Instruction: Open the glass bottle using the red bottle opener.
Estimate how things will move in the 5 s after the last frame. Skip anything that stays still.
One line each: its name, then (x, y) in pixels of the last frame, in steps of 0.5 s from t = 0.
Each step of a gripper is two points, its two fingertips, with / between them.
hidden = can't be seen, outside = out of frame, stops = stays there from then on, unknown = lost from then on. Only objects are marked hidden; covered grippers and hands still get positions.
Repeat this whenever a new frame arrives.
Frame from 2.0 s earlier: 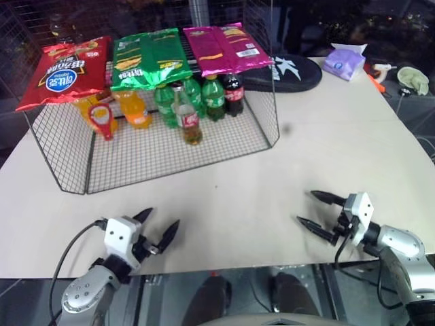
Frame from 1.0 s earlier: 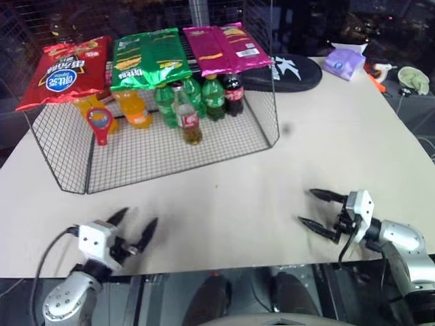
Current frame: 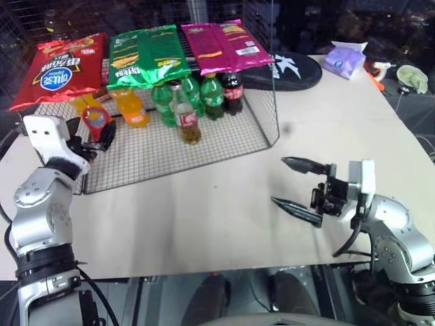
red bottle opener: (97, 124) (97, 120) (93, 116) (146, 129) (212, 149) (240, 164) (241, 164) (241, 164) (241, 163) (241, 160) (283, 157)
left gripper: (80, 117)/(114, 120) (96, 120)/(114, 117) (102, 115)/(109, 112) (160, 127)/(165, 127) (225, 148)/(230, 149) (254, 164)/(258, 166) (255, 164)/(259, 165) (255, 164)/(259, 165) (255, 163)/(259, 167) (254, 164)/(259, 172) (218, 162)/(229, 171)
right gripper: (281, 159)/(271, 198) (277, 153)/(264, 192) (274, 153)/(261, 191) (273, 156)/(257, 185) (258, 170)/(244, 188) (242, 173)/(234, 187) (242, 179)/(234, 191) (239, 185)/(232, 197) (238, 186)/(235, 191) (239, 184)/(237, 189) (275, 176)/(273, 179)

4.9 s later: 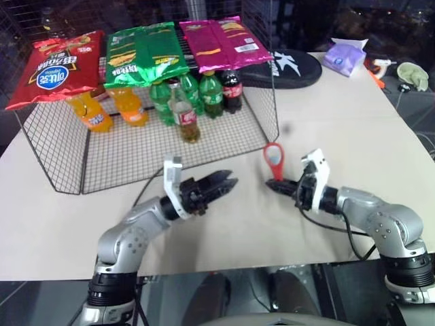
red bottle opener: (275, 161) (317, 143) (313, 144) (312, 144) (311, 143) (310, 142) (307, 143) (306, 144) (303, 145) (262, 135) (224, 139)
glass Coca-Cola bottle: (184, 113) (187, 112) (185, 112) (188, 117) (198, 138) (208, 159) (210, 165) (211, 166) stops
metal bottle cap: (173, 81) (177, 80) (175, 80) (180, 85) (188, 105) (199, 129) (203, 138) (203, 140) (207, 141) stops
left gripper: (232, 171)/(238, 179) (162, 124)/(192, 137) (172, 117)/(200, 122) (181, 116)/(206, 118) (191, 134)/(217, 139) (199, 150)/(226, 160) (200, 148)/(228, 164) (200, 139)/(230, 159) (204, 142)/(222, 153) (205, 140)/(220, 149) (205, 140)/(220, 149)
right gripper: (268, 180)/(265, 183) (306, 160)/(303, 163) (303, 161)/(300, 163) (301, 161)/(298, 163) (301, 159)/(298, 162) (300, 158)/(297, 161) (298, 158)/(295, 161) (297, 160)/(294, 162) (294, 160)/(291, 163) (265, 145)/(261, 149) (231, 140)/(228, 146)

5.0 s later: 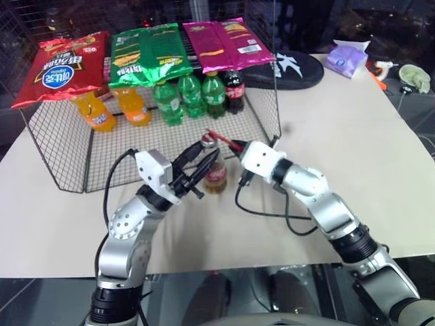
red bottle opener: (224, 139) (221, 139) (219, 138) (220, 134) (224, 127) (245, 102) (252, 106) (231, 137) (220, 134) (244, 120) (257, 165)
metal bottle cap: (209, 139) (209, 139) (210, 138) (211, 137) (211, 138) (207, 140) (198, 141) (197, 141) hidden (196, 217) (196, 218)
left gripper: (205, 140)/(220, 149) (204, 140)/(220, 149) (204, 139)/(220, 148) (206, 139)/(221, 147) (205, 139)/(221, 148) (203, 143)/(222, 154) (196, 144)/(230, 162) (194, 145)/(228, 163) (194, 145)/(228, 163) (192, 147)/(222, 166) (164, 170)/(195, 189)
right gripper: (231, 140)/(228, 146) (228, 138)/(227, 147) (229, 130)/(229, 141) (230, 118)/(233, 128) (235, 108)/(238, 119) (260, 91)/(260, 106) (263, 97)/(263, 110) (243, 122)/(243, 130) (232, 116)/(232, 123) (256, 107)/(257, 119) (260, 174)/(258, 181)

